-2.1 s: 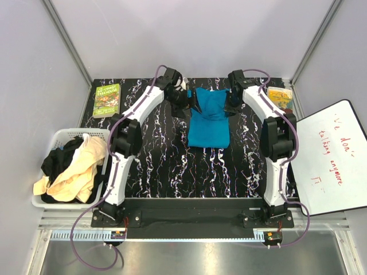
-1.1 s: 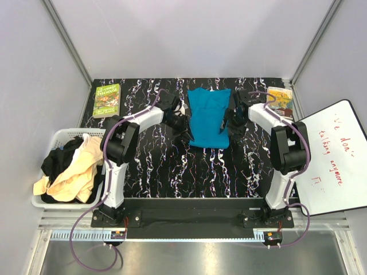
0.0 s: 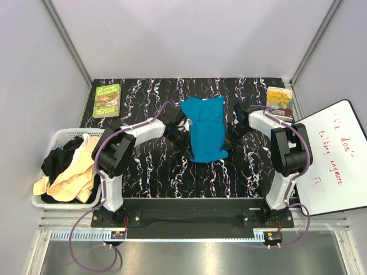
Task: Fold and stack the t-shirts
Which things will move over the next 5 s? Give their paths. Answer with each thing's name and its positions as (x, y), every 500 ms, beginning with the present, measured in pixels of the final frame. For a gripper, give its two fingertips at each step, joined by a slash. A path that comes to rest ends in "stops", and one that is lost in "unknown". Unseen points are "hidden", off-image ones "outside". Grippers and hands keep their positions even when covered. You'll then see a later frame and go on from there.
teal t-shirt: (205, 129) (204, 139) (204, 139) (203, 139) (203, 135) (203, 125) (201, 120) stops
robot's left gripper: (194, 158)/(194, 158) (180, 177)/(195, 175) (180, 176)/(194, 174) (192, 171)/(192, 171) (190, 163)/(191, 163) (192, 127)/(193, 127) (188, 111)/(189, 110) (177, 117)/(189, 108) (184, 120)/(194, 113) (191, 120)/(191, 120) (187, 125)/(188, 125)
robot's right gripper: (222, 150)/(222, 150) (219, 160)/(230, 165) (223, 170)/(234, 175) (223, 171)/(223, 171) (222, 154)/(222, 154) (217, 122)/(217, 122) (215, 103)/(215, 103) (210, 101)/(219, 106) (213, 107)/(213, 107) (215, 109)/(217, 110) (214, 113)/(217, 115)

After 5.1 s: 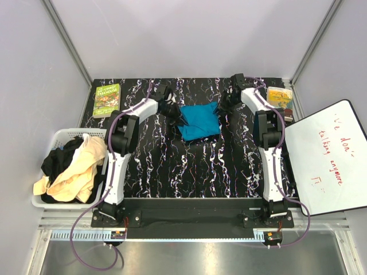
robot's left gripper: (187, 125)/(187, 125) (186, 125)/(186, 125) (186, 125)/(186, 125) (186, 125)/(186, 125) (186, 125)/(186, 125) (185, 126)/(187, 124) (174, 118)/(188, 111) (171, 117)/(186, 111) (168, 127)/(183, 120) (167, 127)/(182, 120) (165, 128)/(180, 122)
robot's right gripper: (214, 113)/(217, 115) (213, 110)/(217, 112) (210, 107)/(215, 110) (205, 111)/(209, 114) (211, 113)/(211, 113) (217, 107)/(217, 107) (216, 102)/(225, 105) (191, 116)/(191, 116) (186, 136)/(186, 136) (186, 124)/(186, 124) (185, 127)/(185, 127)

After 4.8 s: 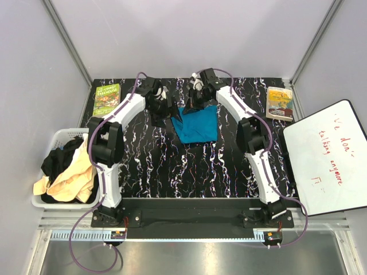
teal t-shirt: (197, 125) (200, 127) (217, 146) (220, 147) (223, 147) (236, 154) (244, 159) (245, 160) (245, 160) (251, 160) (262, 160)
robot's left gripper: (166, 127)/(181, 121) (163, 127)/(179, 122) (163, 126)/(179, 122) (163, 128)/(179, 124) (162, 133)/(178, 129) (161, 134)/(177, 130) (161, 134)/(177, 130) (161, 136)/(177, 132) (161, 137)/(177, 134) stops
robot's right gripper: (183, 114)/(183, 114) (189, 129)/(189, 129) (208, 149)/(208, 149) (206, 136)/(206, 136) (209, 138)/(209, 138) (227, 143)/(227, 143) (242, 141)/(242, 141) (216, 144)/(216, 144) (220, 156)/(220, 156) (227, 164)/(227, 164) (244, 167)/(244, 167)

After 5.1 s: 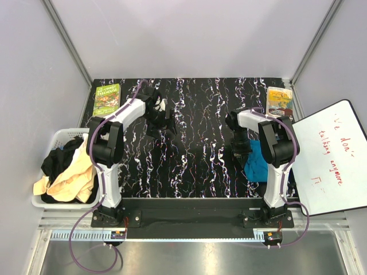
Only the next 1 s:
robot's left gripper: (160, 138)/(177, 135) (157, 135)/(174, 133) (150, 123)/(167, 122)
robot's right gripper: (244, 167)/(244, 167) (237, 143)/(242, 143) (236, 116)/(254, 118)

